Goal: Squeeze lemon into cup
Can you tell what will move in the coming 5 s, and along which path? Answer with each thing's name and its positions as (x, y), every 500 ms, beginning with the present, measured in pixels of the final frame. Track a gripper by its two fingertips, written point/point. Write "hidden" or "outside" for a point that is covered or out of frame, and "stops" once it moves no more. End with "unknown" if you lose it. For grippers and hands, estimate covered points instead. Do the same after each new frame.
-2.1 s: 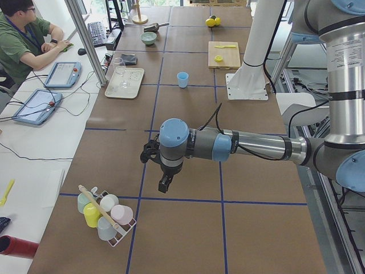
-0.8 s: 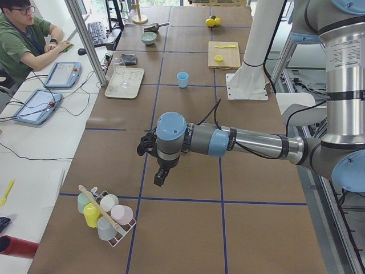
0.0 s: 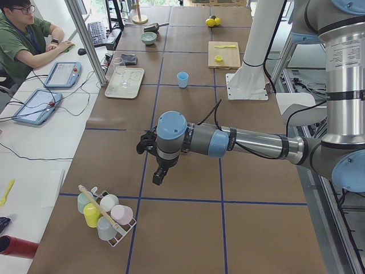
robot's right gripper: (181, 6)/(180, 2) (184, 17)/(182, 13) (193, 33)/(191, 28) (204, 46)/(202, 41) (215, 57)/(214, 50) (217, 60)/(216, 53) (218, 61)/(216, 54) (218, 62)/(216, 55) stops

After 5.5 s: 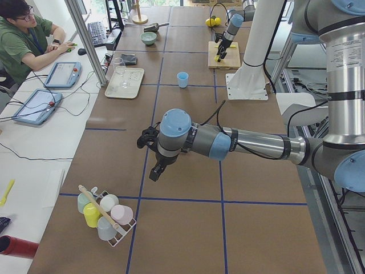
yellow lemon slice: (218, 58) (217, 58) (216, 57) (214, 55) (212, 53) (207, 53) (197, 56) (187, 59) (185, 63) (183, 67) (182, 70)
robot's right gripper: (219, 63)/(217, 58) (218, 63)/(217, 58) (217, 62)/(216, 57) (215, 59)/(214, 55) (213, 57)/(213, 54) (209, 58)/(209, 55) (200, 61)/(200, 57) (187, 65)/(188, 62) (183, 72)/(183, 69) (183, 75)/(183, 71) (183, 76)/(184, 69)

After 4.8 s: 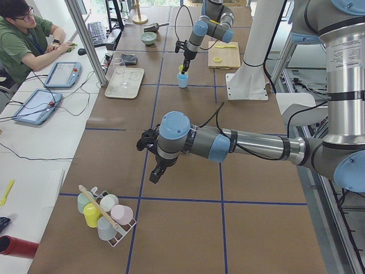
robot's left gripper: (156, 180)/(168, 163) (156, 180)/(169, 164) (154, 179)/(166, 162) (135, 167)/(151, 154) (128, 149)/(143, 135) (140, 131)/(152, 117) (148, 133)/(157, 119) (155, 143)/(158, 132) (154, 147)/(157, 139) (152, 150)/(155, 141) (153, 150)/(157, 142)
robot's right gripper: (183, 75)/(184, 71) (183, 75)/(183, 67) (178, 64)/(177, 56) (167, 45)/(165, 37) (167, 27)/(164, 21) (175, 18)/(173, 12) (181, 13)/(179, 7) stops

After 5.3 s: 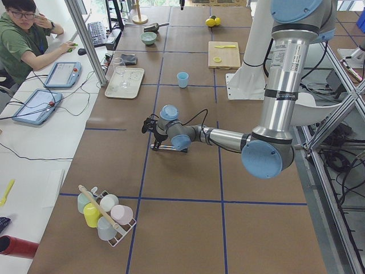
steel muddler with black tip: (169, 148) (169, 146) (167, 136) (161, 108) (161, 83) (167, 74) (173, 65) (177, 60) (179, 66) (180, 67) (177, 60)
robot's left gripper: (155, 150)/(158, 143) (156, 149)/(158, 145) (155, 137)/(157, 133) (145, 102)/(149, 99) (154, 70)/(158, 69) (168, 49)/(172, 47) (172, 46)/(176, 45) (171, 51)/(175, 49) (173, 57)/(177, 55) (175, 59)/(178, 58) (174, 52)/(177, 50)

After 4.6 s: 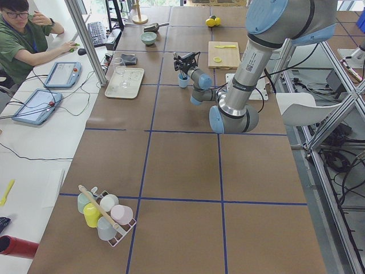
steel muddler with black tip: (180, 67) (176, 57) (172, 52) (164, 56) (163, 85) (163, 108) (165, 125) (167, 142) (169, 142) (172, 143) (173, 144)
robot's left gripper: (175, 59)/(178, 57) (172, 49)/(176, 47) (165, 39)/(169, 37) (154, 47)/(157, 45) (147, 80)/(150, 78) (151, 111)/(153, 107) (153, 133)/(154, 129) (154, 145)/(155, 141) (158, 146)/(159, 142) stops

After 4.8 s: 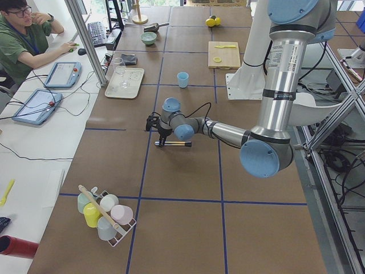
robot's left gripper: (160, 147)/(161, 143) (160, 147)/(161, 143) (159, 147)/(162, 135) (149, 145)/(156, 134) (133, 165)/(142, 151) (141, 196)/(150, 179) (165, 206)/(171, 186) stops

